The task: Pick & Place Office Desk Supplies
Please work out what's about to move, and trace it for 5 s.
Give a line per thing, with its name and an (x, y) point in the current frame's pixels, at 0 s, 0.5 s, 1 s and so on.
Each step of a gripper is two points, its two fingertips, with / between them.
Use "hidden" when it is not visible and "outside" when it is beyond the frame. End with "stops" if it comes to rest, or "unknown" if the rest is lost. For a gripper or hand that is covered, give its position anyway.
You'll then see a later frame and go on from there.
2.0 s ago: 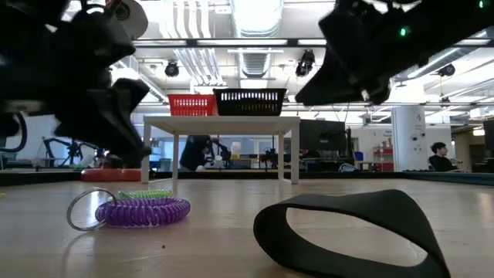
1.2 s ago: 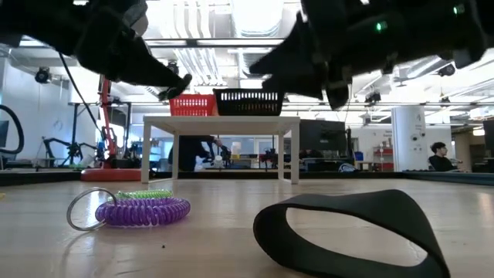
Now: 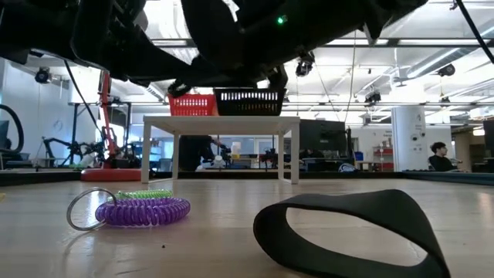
black coil wristband: (181, 85) (223, 98) (206, 25) (251, 77) hidden hidden hidden hidden hidden hidden hidden
green coil keychain: (144, 195) (144, 195) (144, 195) (144, 195) (144, 195) (144, 195) (144, 195) (159, 195) (192, 154) (211, 129) (209, 128)
robot's left gripper: (194, 72)/(194, 71) (191, 88)/(186, 86) (189, 92)/(185, 89) (189, 93)/(186, 90) (187, 98)/(184, 94) (180, 107)/(174, 104) (136, 159)/(121, 151) (162, 208)/(149, 204) (179, 191)/(178, 191) (213, 112)/(213, 112) (210, 111)/(210, 111)
robot's right gripper: (187, 76)/(198, 80) (246, 121)/(247, 121) (213, 33)/(213, 34) (259, 75)/(260, 76) (260, 83)/(265, 89) (262, 36)/(263, 41) (298, 41)/(296, 53) (254, 74)/(258, 80) (255, 107)/(258, 110) (237, 93)/(242, 107) (214, 123)/(221, 133)

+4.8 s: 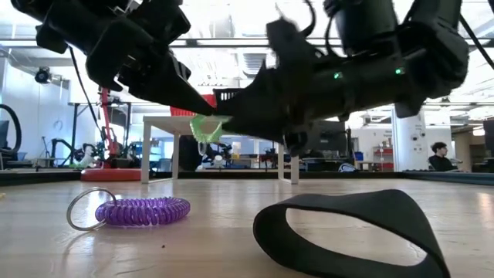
green coil keychain: (209, 128) (208, 127) (221, 101) (235, 75) (246, 65) (256, 80) hidden hidden hidden hidden hidden
purple coil keychain: (137, 212) (137, 212) (137, 212) (137, 212) (137, 212) (137, 212) (137, 212) (137, 212) (137, 212) (137, 212) (153, 204)
robot's left gripper: (212, 112)/(211, 112) (209, 112)/(209, 112) (206, 117)/(205, 117) (202, 129)/(198, 130) (212, 124)/(210, 123) (212, 124)/(210, 123) (211, 125)/(210, 124) (210, 125)/(209, 123) (182, 109)/(170, 100) (152, 173)/(128, 169) (180, 221)/(166, 231)
robot's right gripper: (216, 108)/(224, 122) (222, 124)/(227, 130) (214, 121)/(215, 122) (262, 148)/(263, 148) (258, 15)/(259, 17) (271, 68)/(272, 69) (264, 94)/(267, 96) (262, 60)/(267, 66) (314, 54)/(309, 69) (271, 114)/(275, 127) (268, 51)/(269, 69)

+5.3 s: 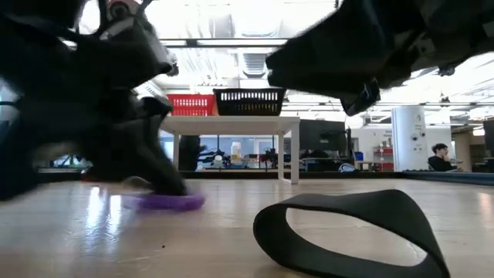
purple coil keychain: (163, 200) (201, 107) (216, 127) (230, 148) (236, 46) (253, 63) hidden hidden hidden hidden hidden
wide black elastic band: (352, 236) (352, 236) (352, 236) (352, 236) (352, 236) (352, 236) (352, 236) (352, 236) (352, 236) (350, 235) (343, 209)
robot's left gripper: (185, 196)/(183, 197) (202, 88)/(202, 89) (211, 94)/(211, 95) (221, 101)/(220, 110) (197, 93)/(199, 100) (192, 106)/(194, 111) (192, 108)/(194, 113) (191, 108)/(193, 113) (198, 102)/(201, 103) (195, 88)/(192, 78) (187, 83)/(181, 70)
robot's right gripper: (271, 62)/(272, 78) (235, 93)/(245, 105) (218, 97)/(224, 105) (232, 134)/(233, 135) (244, 32)/(245, 33) (257, 61)/(258, 62) (253, 101)/(256, 102) (256, 46)/(259, 52) (317, 60)/(306, 73) (427, 167)/(351, 184) (376, 265)/(352, 259)

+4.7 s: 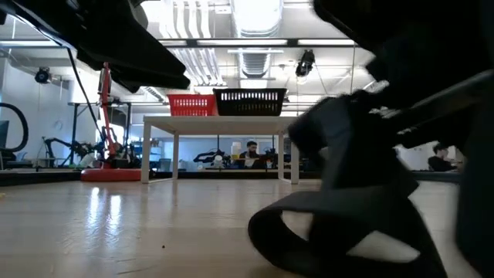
wide black elastic band: (347, 234) (340, 193) (251, 99) (242, 101) (233, 103) (224, 107) (211, 94) (200, 80) (201, 96) hidden hidden
robot's left gripper: (189, 84)/(184, 72) (188, 82)/(181, 71) (210, 94)/(210, 92) (236, 100)/(232, 98) (249, 94)/(248, 94) (240, 85)/(240, 85) (220, 107)/(220, 107) (203, 77)/(203, 77) (195, 85)/(200, 81) (151, 66)/(147, 56) outside
robot's right gripper: (475, 257)/(334, 250) (324, 203)/(322, 203) (239, 99)/(239, 99) (231, 97)/(231, 97) (230, 93)/(230, 93) (236, 107)/(233, 116) (264, 99)/(259, 107) (248, 90)/(247, 96) (247, 118)/(247, 121) (247, 117)/(246, 120) (244, 108)/(243, 111)

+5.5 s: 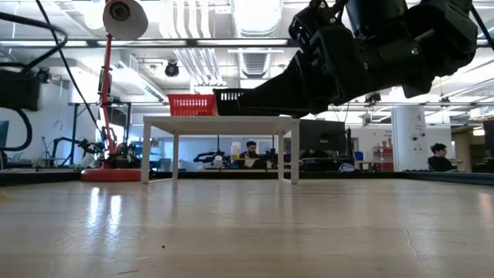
thin yellow rubber band: (2, 198) (74, 157) (147, 116) (205, 83) hidden hidden hidden hidden hidden hidden hidden
thin yellow rubber band: hidden hidden hidden hidden hidden hidden hidden (40, 141) (93, 58) (153, 64) (184, 71)
robot's left gripper: outside outside (221, 4)/(222, 4) (203, 81)/(206, 79) (190, 42)/(189, 34) (11, 70)/outside outside (37, 156)/(35, 157) outside (175, 29)/(175, 30) (200, 82)/(200, 82)
robot's right gripper: (241, 99)/(240, 103) (241, 99)/(241, 103) (241, 100)/(241, 105) (242, 99)/(242, 104) (242, 98)/(242, 104) (244, 95)/(243, 101) (238, 81)/(238, 88) (238, 82)/(238, 88) (240, 88)/(239, 94) (240, 88)/(240, 94) (241, 92)/(241, 99)

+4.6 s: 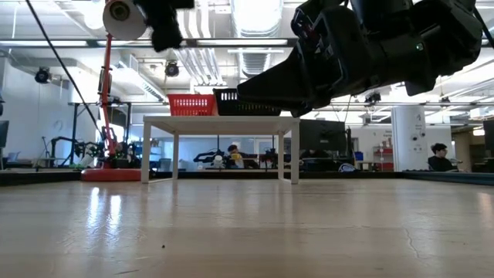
thin yellow rubber band: (164, 70) (189, 72) (200, 80) (190, 99) hidden hidden hidden hidden hidden hidden hidden
robot's left gripper: (179, 46)/(179, 46) (201, 78)/(201, 78) (206, 64)/(206, 64) (189, 91)/(189, 91) (198, 75)/(203, 76) (189, 77)/(194, 75) (191, 80)/(197, 76) (218, 72)/(217, 67) (219, 55)/(217, 50) (219, 57)/(217, 52) (217, 61)/(215, 57)
robot's right gripper: (240, 89)/(240, 95) (241, 92)/(241, 98) (242, 92)/(241, 99) (242, 92)/(241, 99) (242, 92)/(241, 99) (242, 92)/(241, 99) (244, 97)/(243, 104) (332, 51)/(331, 52) (402, 43)/(402, 43) (422, 31)/(422, 31) (406, 55)/(406, 55)

